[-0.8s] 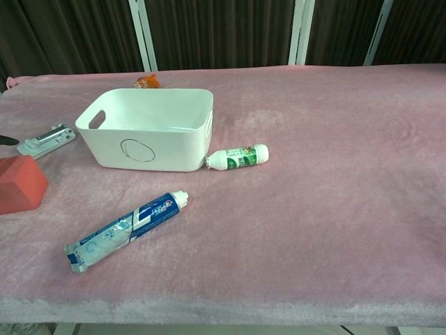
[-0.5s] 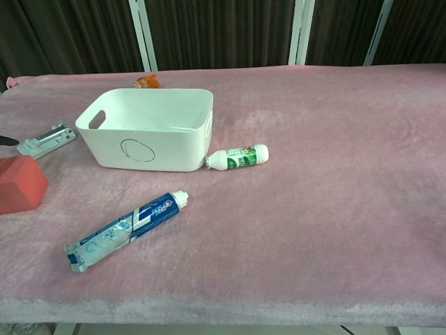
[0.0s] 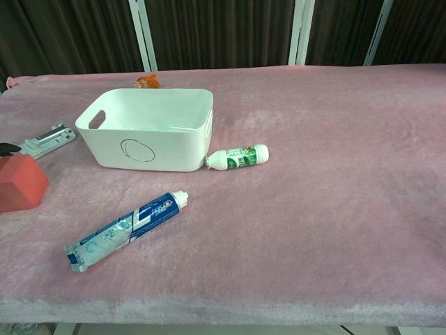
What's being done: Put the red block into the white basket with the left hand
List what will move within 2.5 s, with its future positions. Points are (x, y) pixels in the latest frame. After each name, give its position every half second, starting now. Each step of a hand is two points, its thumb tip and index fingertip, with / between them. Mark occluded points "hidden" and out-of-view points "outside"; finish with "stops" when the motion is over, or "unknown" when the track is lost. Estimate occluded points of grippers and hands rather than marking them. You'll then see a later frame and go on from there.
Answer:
red block: (17, 182) (29, 125) (75, 71) (152, 83) (173, 129) (174, 133)
five-fingered robot hand: (0, 202)/(21, 149) (13, 147)/(26, 92) (62, 95)/(71, 37) (134, 75)/(142, 13) (98, 93)/(112, 25) outside

